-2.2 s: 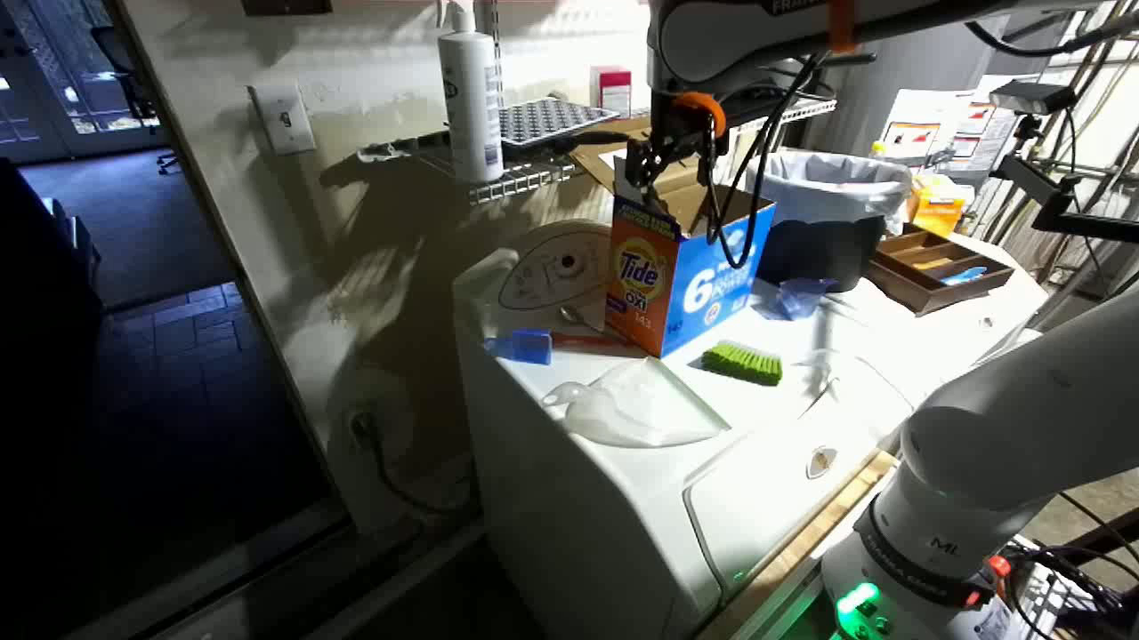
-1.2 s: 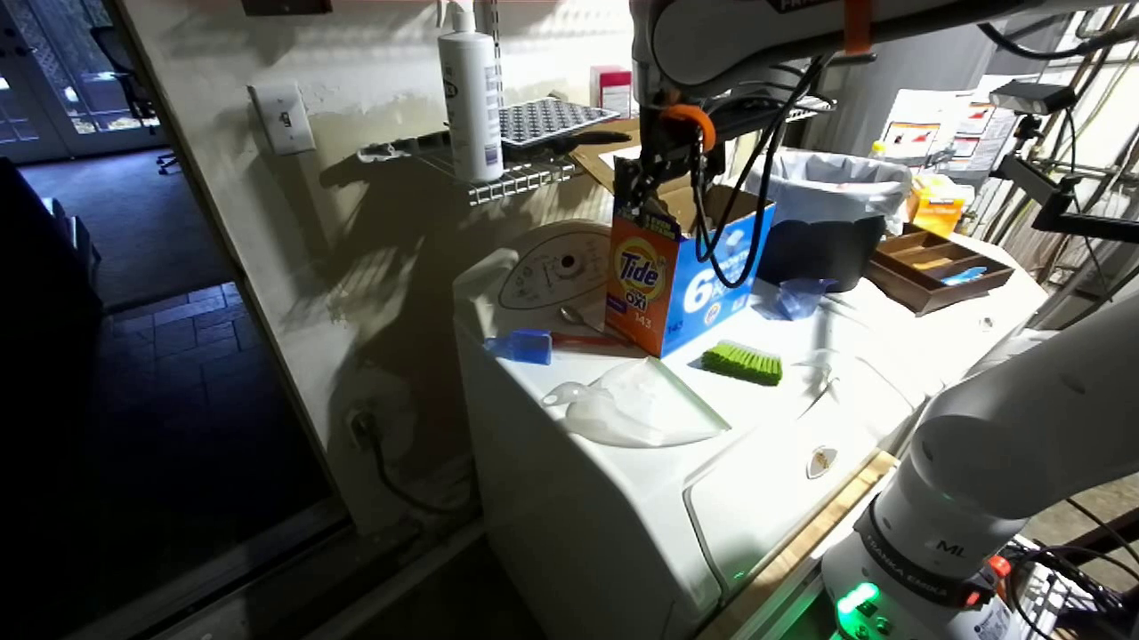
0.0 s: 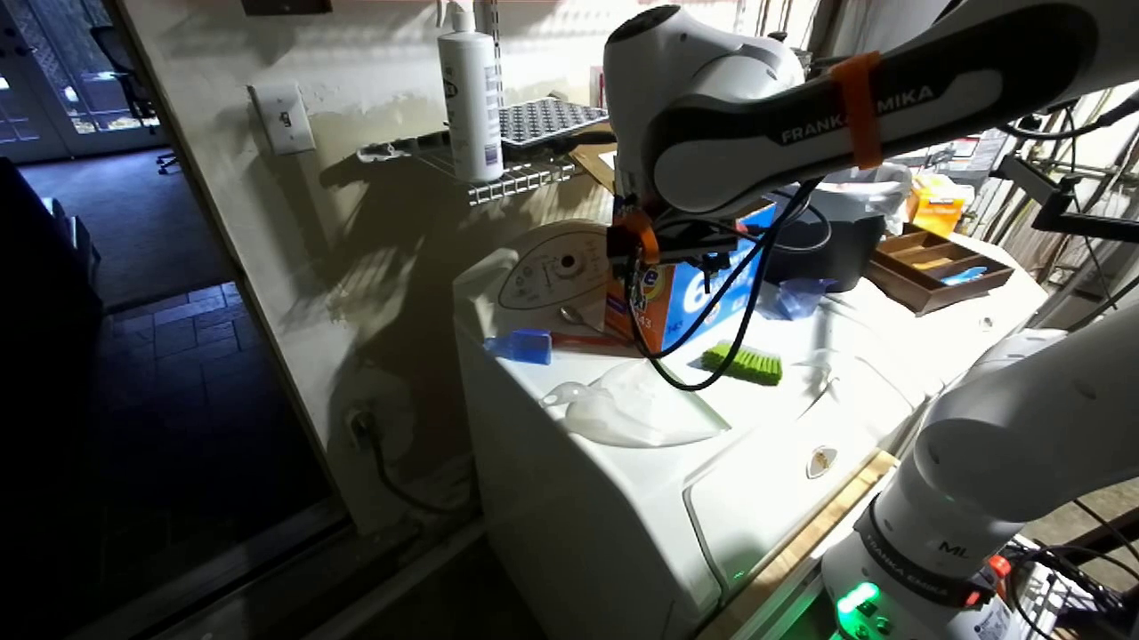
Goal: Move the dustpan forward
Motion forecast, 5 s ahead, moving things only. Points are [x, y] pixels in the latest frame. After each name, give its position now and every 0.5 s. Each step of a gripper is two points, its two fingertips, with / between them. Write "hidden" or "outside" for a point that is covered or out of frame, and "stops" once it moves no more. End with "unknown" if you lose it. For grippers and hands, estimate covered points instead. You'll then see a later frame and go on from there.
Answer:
translucent dustpan with green edge: [637, 407] [637, 407] [637, 407] [637, 407] [637, 407] [637, 407] [636, 406] [639, 400] [648, 385] [649, 374] [639, 367]
gripper: [704, 287]/[643, 293] [684, 295]/[625, 297] [655, 340]/[600, 341] [637, 368]/[584, 369] [628, 384]/[576, 384] [625, 391]/[575, 388] [613, 395]/[584, 392] [598, 391]/[595, 390] [606, 376]/[602, 375] [603, 356]/[600, 355] [600, 339]/[597, 338]

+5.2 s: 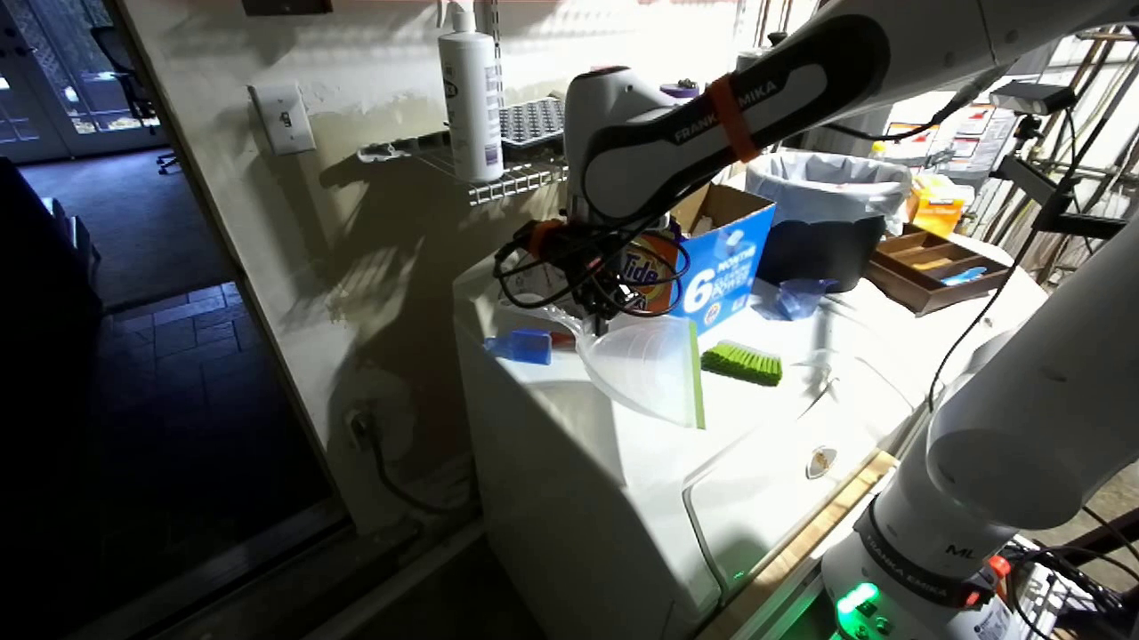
translucent dustpan with green edge: [635, 364] [623, 366] [612, 367] [597, 363] [580, 356] [564, 348] [559, 340] [559, 331] [562, 320] [544, 333] [534, 331]
gripper: [601, 331]/[598, 330] [603, 330]/[600, 328] [595, 328]/[593, 326] [578, 316]/[577, 314] [566, 303]/[565, 300] [555, 301]/[555, 299] [554, 295]/[554, 292] [556, 287]/[556, 284] [561, 273]/[561, 271] [536, 292]/[536, 289] [520, 288]/[520, 285]

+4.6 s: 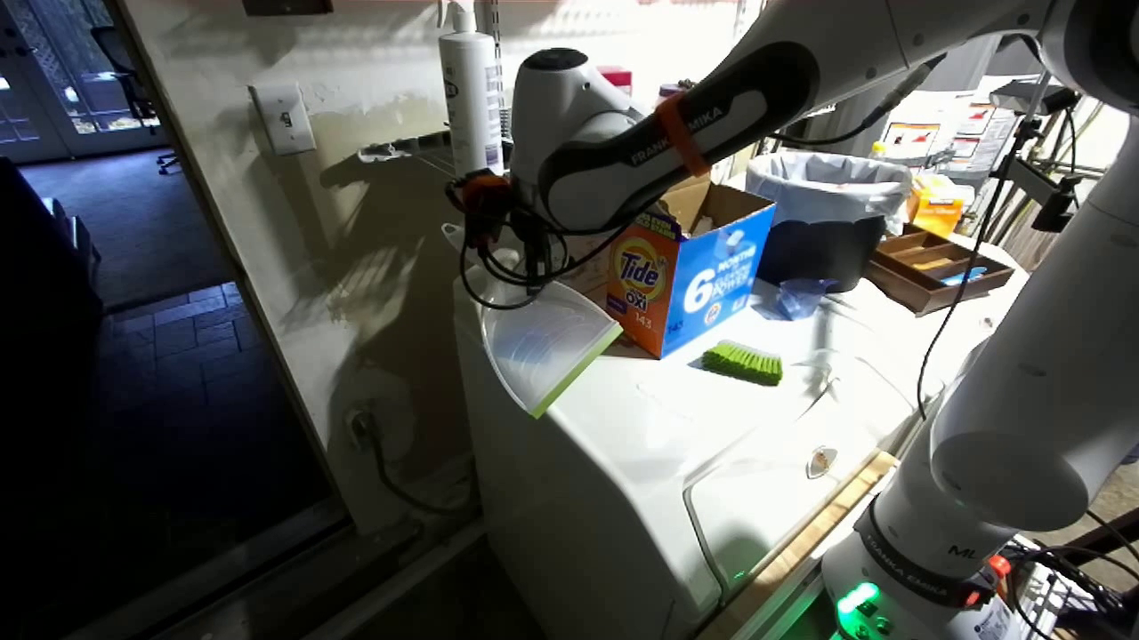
translucent dustpan with green edge: [539, 336] [533, 329] [532, 330] [533, 331] [537, 329] [543, 328] [544, 322] [540, 317] [536, 312] [533, 307] [530, 304]
gripper: [532, 292]/[532, 289] [519, 288]/[518, 285] [511, 295]/[509, 293] [512, 298]/[510, 295] [518, 296]/[517, 293] [524, 301]/[521, 299] [528, 310]/[526, 308] [528, 307]/[526, 306] [529, 300]/[528, 299] [523, 294]/[522, 293] [522, 291]/[521, 290]

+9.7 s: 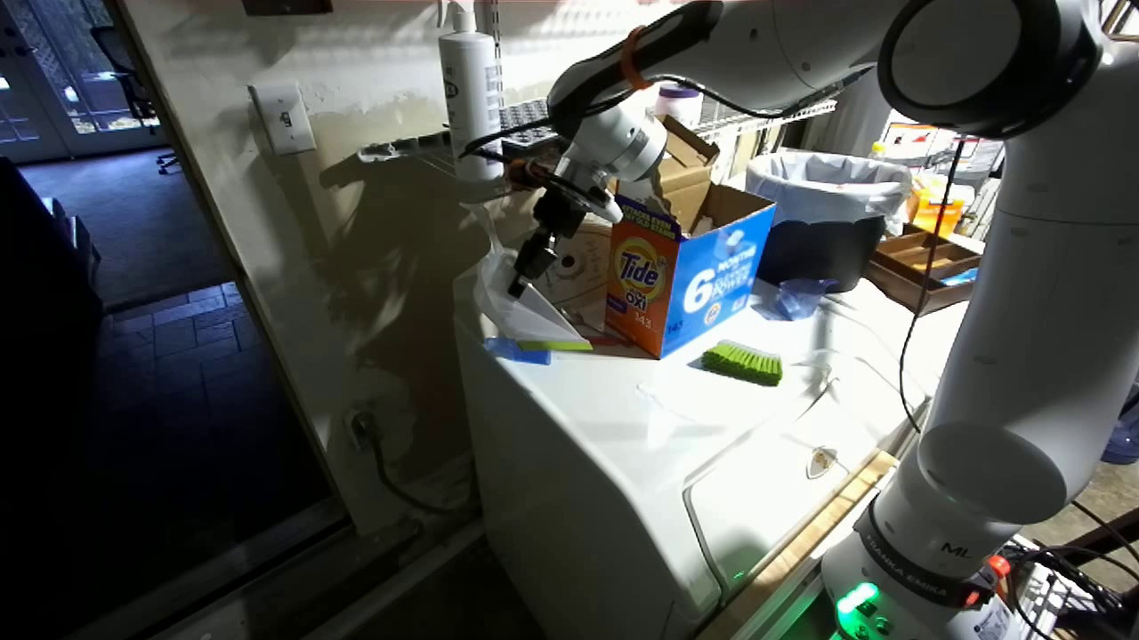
gripper: [515, 298]/[514, 297] [513, 294]/[512, 293] [512, 294]/[511, 293] [512, 294]/[512, 293] [521, 294]/[520, 293] [522, 294]/[521, 292] [524, 297]/[518, 291] [531, 297]/[517, 282] [532, 292]/[517, 274] [527, 282]/[513, 262] [533, 284]/[520, 263]

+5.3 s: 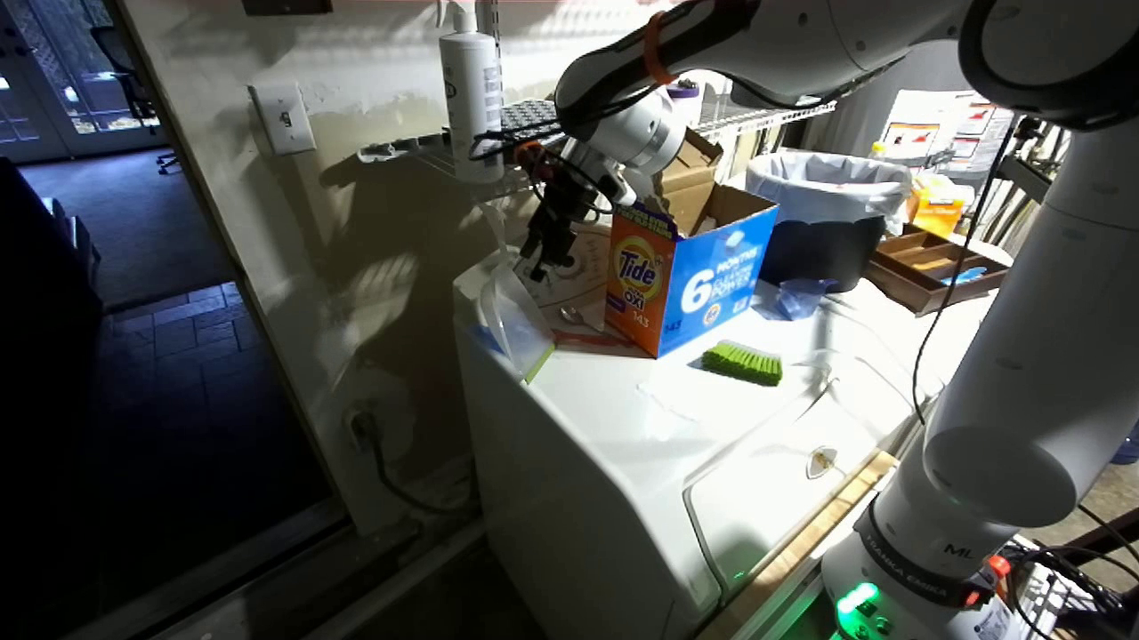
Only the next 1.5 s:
gripper: [535, 280]/[526, 258] [543, 278]/[539, 253] [553, 271]/[555, 243] [554, 267]/[560, 238]

